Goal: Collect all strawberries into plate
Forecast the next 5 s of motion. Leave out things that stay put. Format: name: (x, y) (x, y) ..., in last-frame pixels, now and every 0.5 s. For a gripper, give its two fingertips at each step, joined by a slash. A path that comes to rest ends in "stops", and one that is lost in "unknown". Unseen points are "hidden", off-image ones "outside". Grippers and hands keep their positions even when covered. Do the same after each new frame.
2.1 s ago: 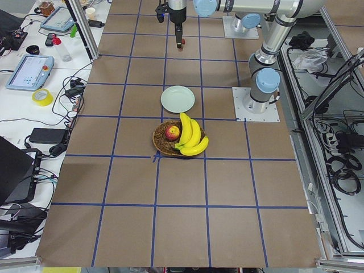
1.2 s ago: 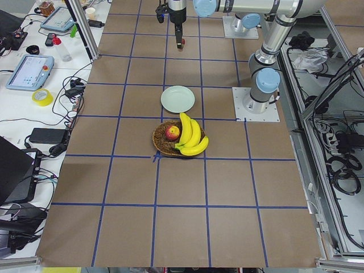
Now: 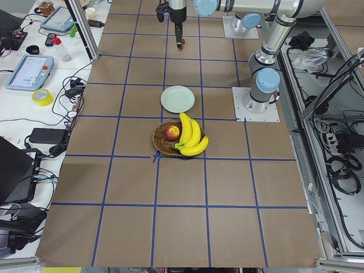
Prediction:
small red strawberry: (180, 47) (180, 47) (180, 47) (181, 49) (182, 55) (183, 61) (184, 65) stops
robot's right gripper: outside (170, 26)/(170, 19) (174, 48)/(175, 40) (180, 52)/(180, 47) (180, 51)/(180, 48) (183, 61)/(183, 58) (183, 67)/(184, 64) (179, 51)/(181, 43) (181, 41)/(182, 34) (184, 45)/(185, 38) (180, 42)/(181, 39)

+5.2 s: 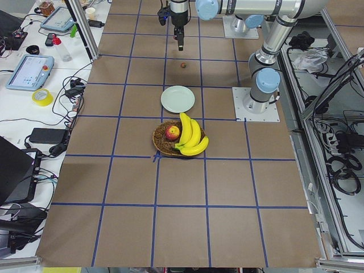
robot's right gripper: (176, 41)/(177, 38) (178, 54)/(179, 52) (179, 67)/(180, 65) (178, 68)/(181, 63) (169, 39)/(171, 31) (175, 26)/(176, 20) (180, 29)/(180, 23) (181, 29)/(181, 26) (177, 32)/(178, 29) (176, 49)/(177, 47) (171, 60)/(172, 57)

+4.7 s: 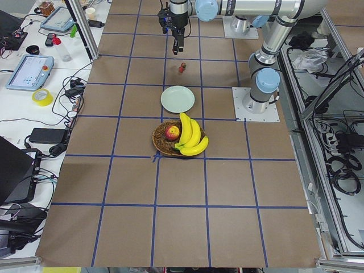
small red strawberry: (175, 52) (173, 57) (170, 61) (169, 64) (169, 64) (169, 64) (169, 64) (169, 64) (169, 64) (169, 64) (165, 67)
robot's left gripper: (181, 52)/(180, 41) (182, 53)/(181, 43) (182, 54)/(182, 43) (182, 54)/(181, 43) (177, 56)/(176, 45) (174, 60)/(172, 48) (164, 61)/(165, 49) (164, 62)/(168, 51) (163, 67)/(167, 57) (165, 69)/(169, 60) (168, 68)/(170, 64)
robot's right gripper: (176, 55)/(177, 52) (169, 61)/(171, 59) (171, 64)/(172, 62) (174, 66)/(178, 60) (173, 54)/(177, 46) (169, 22)/(172, 14) outside outside outside outside outside

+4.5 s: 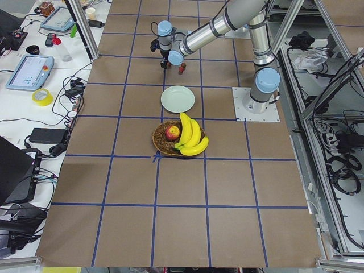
small red strawberry: (169, 64) (165, 68) (160, 71) (162, 86) (168, 101) (171, 104) (174, 107) stops
robot's left gripper: (165, 69)/(169, 60) (168, 68)/(170, 64) (161, 67)/(162, 63) (163, 90)/(164, 86) (174, 105)/(174, 101) (171, 106)/(172, 97) (168, 89)/(169, 78) (176, 76)/(170, 67) (183, 73)/(174, 66) (187, 74)/(177, 68) (186, 72)/(179, 67)

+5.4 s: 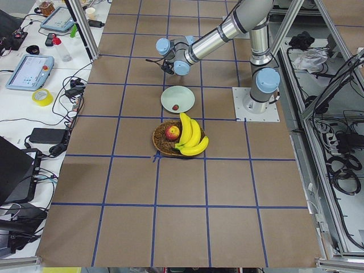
small red strawberry: hidden hidden hidden hidden hidden (183, 65) (183, 65) (183, 65) (183, 65) (178, 70) (172, 77)
small red strawberry: hidden hidden hidden (173, 94) (169, 95) (166, 97) stops
robot's left gripper: (184, 70)/(181, 68) (175, 74)/(172, 72) (173, 86)/(170, 84) (179, 96)/(177, 93) (180, 96)/(173, 89) (175, 77)/(170, 68) (179, 68)/(177, 58) (183, 69)/(182, 59) (184, 70)/(184, 62) (183, 67)/(182, 64) (171, 64)/(171, 60)

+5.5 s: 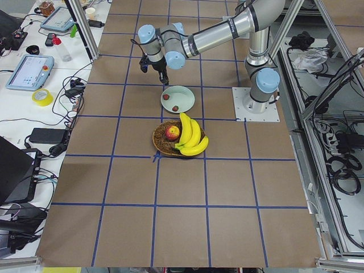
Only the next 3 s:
small red strawberry: (166, 83) (168, 90) (171, 97) stops
robot's left gripper: (167, 84)/(167, 80) (178, 96)/(177, 91) (172, 97)/(171, 86) (162, 78)/(162, 67) (167, 57)/(167, 46) (173, 44)/(173, 32) (176, 42)/(176, 30)

